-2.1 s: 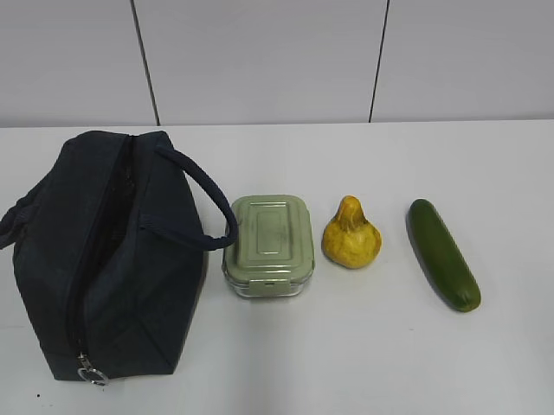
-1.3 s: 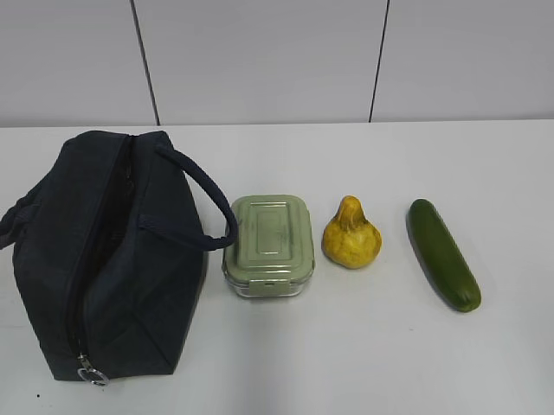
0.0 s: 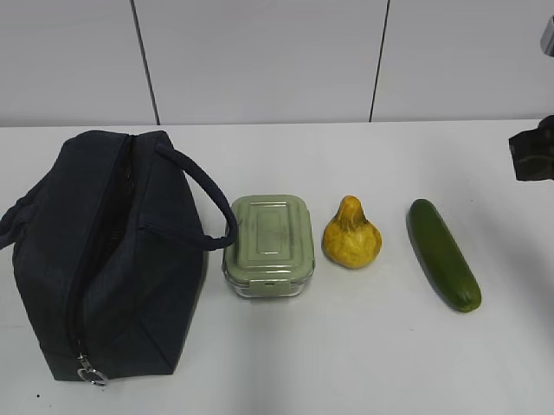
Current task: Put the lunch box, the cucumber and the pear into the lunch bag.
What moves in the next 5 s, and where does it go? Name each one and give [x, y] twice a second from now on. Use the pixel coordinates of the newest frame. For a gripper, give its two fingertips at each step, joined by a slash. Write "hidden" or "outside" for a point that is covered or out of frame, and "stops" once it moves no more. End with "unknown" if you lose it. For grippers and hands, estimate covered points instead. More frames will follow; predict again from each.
dark blue lunch bag: [110, 254] [110, 254] [110, 254] [110, 254] [110, 254] [108, 253] [106, 252] [106, 252] [106, 252] [106, 251] [111, 242]
green cucumber: [443, 254] [443, 254] [443, 254] [443, 254] [443, 254] [443, 254] [443, 254] [444, 256] [447, 261] [438, 208] [278, 105]
robot's left gripper: outside outside outside [30, 183]/[63, 173] [43, 209]/[74, 200] [56, 213]/[56, 212] [56, 210]/[56, 210] [56, 210]/[56, 210] [56, 209]/[56, 209] [56, 209]/[56, 209] [63, 199]/[64, 199]
robot's right gripper: [520, 169]/[543, 166] [504, 190]/[528, 186] [483, 206]/[515, 202] [481, 211]/[513, 207] [476, 209]/[508, 206] [455, 236]/[489, 234] [419, 237]/[462, 232] [413, 245]/[453, 236] [419, 259]/[450, 252] [419, 216]/[450, 210] [252, 86]/[282, 104]

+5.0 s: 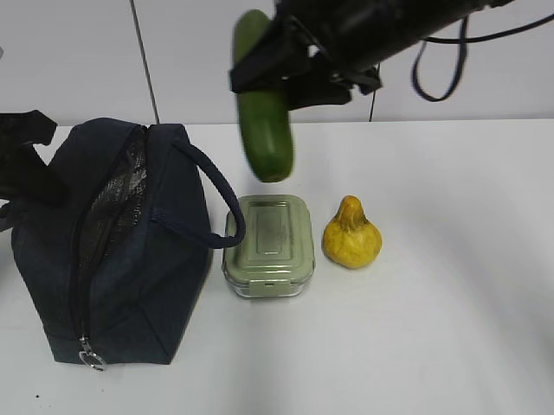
green cucumber: [263, 96] [125, 118] [124, 166] [138, 212] [129, 239] hidden hidden hidden hidden hidden hidden
yellow pear: [351, 234] [351, 234] [351, 234] [351, 234] [351, 234] [351, 234] [351, 234] [352, 234] [352, 234] [353, 234] [281, 223]
robot's right gripper: [232, 80]/[262, 99] [96, 105]/[135, 122] [102, 155]/[136, 168] [112, 222]/[153, 219] [115, 200]/[162, 190] [234, 160]/[275, 144] [304, 151]/[341, 135] [329, 191]/[362, 175] [337, 219]/[369, 205] [345, 216]/[359, 210] [338, 154]/[352, 149]

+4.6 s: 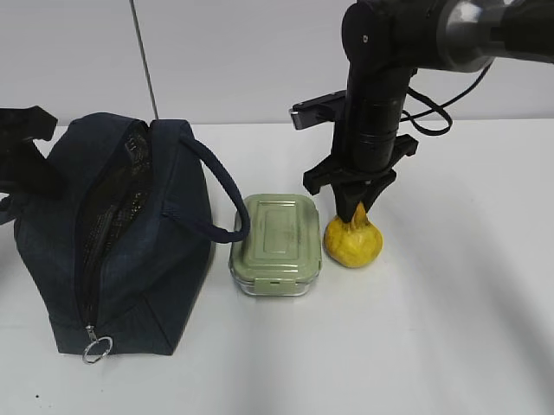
green-lidded lunch box: [275, 245] [275, 245] [275, 245] [275, 245] [275, 245] [275, 245] [275, 245] [275, 245] [274, 245] [279, 241] [285, 214]
yellow pear: [353, 234] [253, 219] [153, 204] [97, 195] hidden hidden hidden hidden hidden hidden hidden
robot's right gripper: [346, 216]/[358, 210] [302, 110]/[317, 107] [120, 84]/[138, 84] [112, 170]/[129, 166] [120, 164]/[164, 149] [278, 128]/[315, 127] [303, 217]/[335, 227] [296, 218]/[322, 237] [291, 229]/[315, 247] [288, 236]/[303, 250] [317, 211]/[328, 227]

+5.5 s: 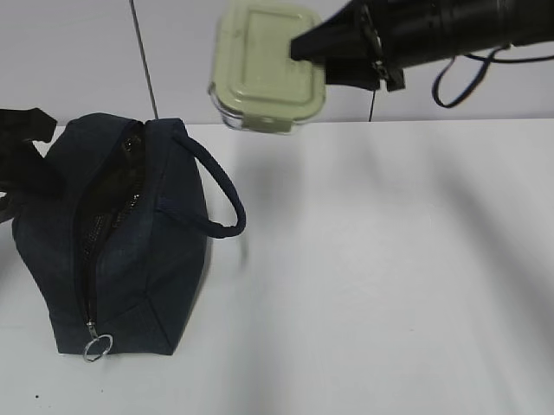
dark blue lunch bag: [112, 234] [112, 234] [112, 234] [114, 234] [117, 235] [121, 235] [121, 235] [120, 235] [119, 235] [120, 233] [151, 223]
green-lidded lunch box: [267, 67] [165, 85] [139, 105] [135, 126] [143, 162] [151, 199] [155, 216] [156, 220] [157, 223] [160, 223] [192, 213]
green cucumber: hidden hidden hidden hidden hidden hidden hidden hidden [117, 249] [117, 248] [144, 238]
robot's left gripper: [61, 190]/[61, 190] [61, 190]/[61, 190] [61, 190]/[61, 190] [61, 190]/[61, 190] [60, 191]/[60, 191] [61, 190]/[61, 190] [60, 192]/[60, 192] [60, 191]/[60, 191] [60, 190]/[60, 190] [60, 189]/[60, 189] [86, 175]/[86, 175]
robot's right gripper: [293, 51]/[305, 72] [169, 64]/[191, 81] [164, 90]/[187, 104] [147, 54]/[172, 69] [132, 105]/[157, 115] [178, 187]/[203, 185] [135, 202]/[163, 198] [79, 130]/[123, 126] [169, 149]/[209, 139] [183, 198]/[208, 191] [231, 155]/[234, 154]

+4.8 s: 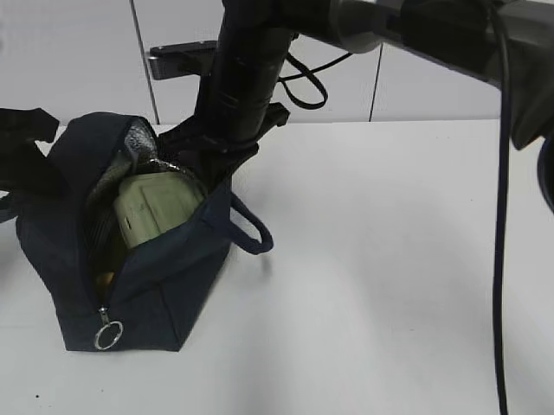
dark blue lunch bag: [122, 232] [183, 213] [251, 230] [252, 233] stops
green-lidded lunch box: [163, 221] [223, 203] [284, 219] [277, 216] [270, 213] stops
green cucumber: [118, 247] [173, 229] [233, 241] hidden hidden hidden hidden hidden hidden hidden hidden
yellow pear: [108, 281] hidden hidden hidden [234, 279] stops
robot's left gripper: [63, 189]/[63, 189] [113, 157]/[113, 157] [175, 170]/[175, 170] [162, 167]/[187, 164] [119, 122]/[151, 120] [49, 180]/[83, 185] [34, 216]/[68, 221] stops
robot's right gripper: [208, 183]/[211, 182] [275, 159]/[278, 158] [340, 183]/[342, 182] [315, 170]/[346, 156] [321, 138]/[362, 120] [342, 240]/[380, 213] [320, 356]/[341, 305] [288, 378]/[306, 335] [253, 398]/[269, 360] outside/[248, 388] [235, 383]/[250, 351]

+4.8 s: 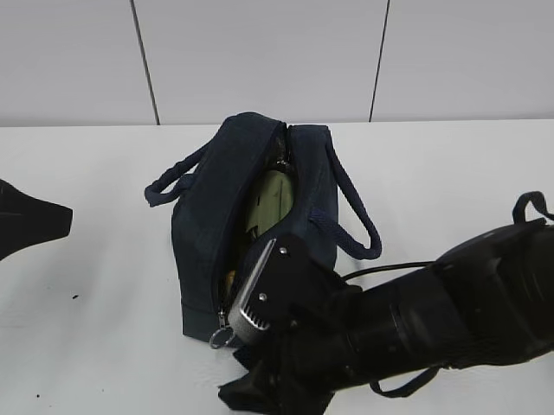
robot's right gripper: [224, 407]/[237, 371] [232, 413]/[240, 394] outside outside [273, 328]/[276, 326] [265, 353]/[278, 334] [231, 403]/[262, 355] [218, 372]/[252, 332] [208, 379]/[243, 344] [203, 379]/[238, 344] [199, 365]/[235, 332]

